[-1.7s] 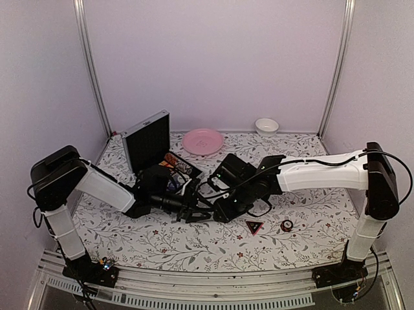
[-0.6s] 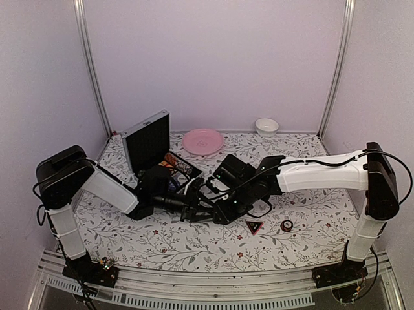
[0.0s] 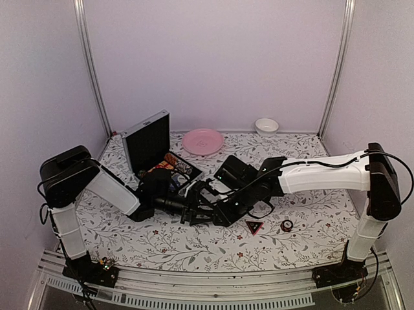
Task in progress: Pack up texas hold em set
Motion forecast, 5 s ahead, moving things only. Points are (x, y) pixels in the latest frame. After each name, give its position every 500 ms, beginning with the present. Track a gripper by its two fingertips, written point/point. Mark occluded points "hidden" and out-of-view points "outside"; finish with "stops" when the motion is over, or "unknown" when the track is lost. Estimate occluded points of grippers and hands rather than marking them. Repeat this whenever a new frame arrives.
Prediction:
dark poker chip with white centre: hidden hidden hidden hidden (215, 219) (208, 199) (203, 187) (203, 187) (202, 188) stops
robot's left gripper: (215, 219)/(218, 211) (215, 221)/(219, 214) (217, 219)/(220, 213) (219, 218)/(220, 215) (218, 217)/(219, 215) (206, 193)/(206, 192) (203, 183)/(202, 183) (203, 184)/(202, 184) (204, 186)/(203, 186) stops
robot's right gripper: (215, 222)/(224, 217) (215, 221)/(222, 216) (214, 222)/(221, 216) (213, 223)/(220, 217) (210, 221)/(222, 211) (221, 187)/(229, 183) (212, 188)/(214, 186) (208, 191)/(210, 190) (204, 192)/(205, 191) (204, 194)/(204, 193) (204, 195)/(204, 195)

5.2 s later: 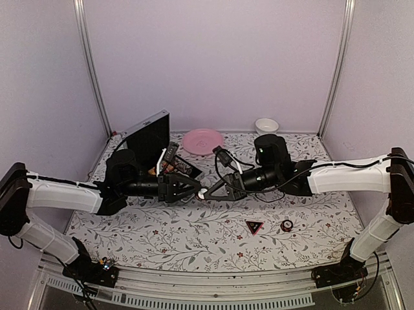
aluminium poker case: (160, 160) (160, 160) (160, 160) (160, 160) (160, 160) (166, 166) (186, 179) (192, 182) stops
dark poker chip with white centre: (202, 193) (210, 190) (222, 185) (223, 184) (223, 184) (225, 180) (239, 177) (251, 180) (253, 185) (237, 182) (228, 184)
robot's left gripper: (199, 183)/(200, 187) (176, 175)/(189, 178) (181, 180)/(197, 183) (177, 187)/(194, 190) (175, 190)/(193, 195) (187, 195)/(205, 200) (217, 206)/(234, 209) (232, 208)/(249, 212) (237, 184)/(252, 192) (139, 103)/(153, 102) (107, 126)/(125, 125)
robot's right gripper: (205, 198)/(206, 198) (213, 197)/(215, 197) (223, 188)/(226, 188) (224, 187)/(227, 187) (225, 187)/(227, 187) (226, 183)/(229, 183) (239, 180)/(242, 180) (254, 184)/(257, 185) (253, 187)/(256, 188) (235, 181)/(238, 182) (229, 186)/(232, 187)

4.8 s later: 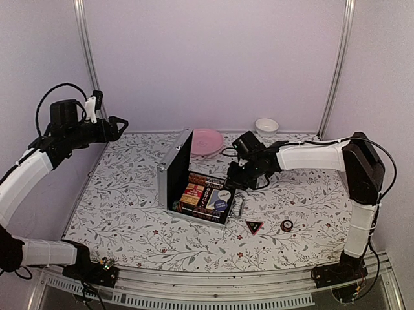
robot's left gripper: (110, 125)/(127, 123) (106, 128)/(125, 127) (106, 130)/(125, 129) (107, 131)/(126, 131) (109, 133)/(127, 133) (109, 134)/(128, 133) (111, 135)/(129, 134) (111, 135)/(129, 135) (105, 135)/(125, 135) (101, 130)/(121, 131) (101, 130)/(121, 131)
robot's right gripper: (227, 184)/(231, 185) (228, 185)/(232, 187) (225, 186)/(230, 188) (224, 186)/(230, 188) (223, 186)/(230, 188) (222, 183)/(231, 187) (219, 183)/(228, 186) (222, 178)/(234, 181) (254, 180)/(270, 182) (281, 217)/(298, 219) (279, 223)/(295, 224)

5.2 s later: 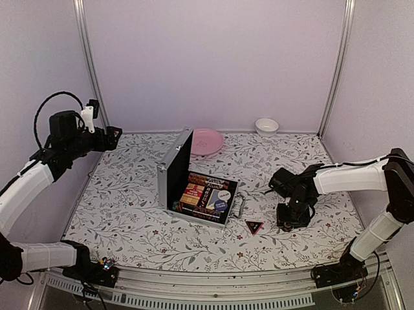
aluminium poker case: (193, 183) (193, 183) (193, 183) (193, 183) (197, 187) (204, 196) (204, 196) (204, 196) (203, 195) (199, 192) (187, 182)
robot's left gripper: (101, 130)/(121, 131) (101, 130)/(121, 131) (101, 130)/(121, 131) (125, 135)/(143, 136) (167, 186)/(178, 183) (170, 214)/(178, 209) (195, 196)/(213, 196) (208, 200)/(232, 215) (208, 199)/(229, 217) (197, 187)/(218, 206) (169, 161)/(194, 179)
robot's right gripper: (280, 226)/(294, 226) (279, 227)/(292, 228) (280, 227)/(291, 228) (279, 222)/(290, 223) (259, 224)/(269, 222) (236, 231)/(245, 227) (245, 230)/(254, 226) (270, 219)/(280, 217) (270, 220)/(280, 218) (269, 220)/(278, 218) (267, 218)/(276, 216)

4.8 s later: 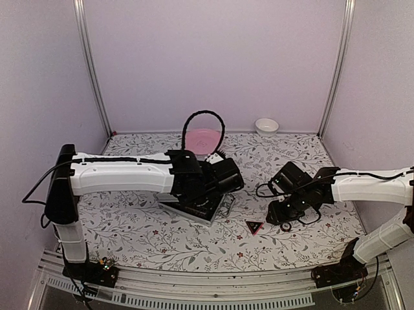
aluminium poker case: (195, 188) (177, 175) (169, 168) (166, 165) stops
robot's left gripper: (183, 170)/(207, 189) (146, 151)/(172, 166) (122, 134)/(147, 144) (116, 128)/(140, 136) (116, 118)/(142, 125) (161, 141)/(177, 140) (198, 198)/(208, 195) (213, 213)/(220, 208) (224, 216)/(229, 211) (228, 216)/(231, 214) (229, 217)/(231, 216)
robot's right gripper: (268, 220)/(278, 217) (265, 218)/(274, 216) (261, 215)/(271, 214) (260, 216)/(270, 215) (258, 216)/(267, 215) (238, 220)/(246, 216) (228, 225)/(235, 219) stops

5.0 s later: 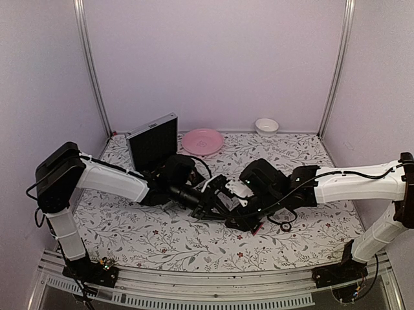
dark poker chip with white centre: hidden hidden hidden (201, 167) (198, 170) (195, 176) (194, 176) (193, 177) hidden hidden hidden
robot's left gripper: (229, 218)/(231, 216) (230, 219)/(232, 218) (230, 220)/(232, 219) (214, 193)/(215, 193) (192, 160)/(194, 161) (195, 175)/(196, 176) (194, 175)/(195, 176) (195, 177)/(196, 178) (194, 177)/(195, 178) (192, 173)/(195, 177) (191, 168)/(197, 175)
robot's right gripper: (226, 225)/(233, 218) (226, 226)/(233, 219) (226, 227)/(234, 219) (230, 210)/(244, 198) (252, 194)/(268, 188) (250, 190)/(265, 186) (251, 190)/(266, 187) stops

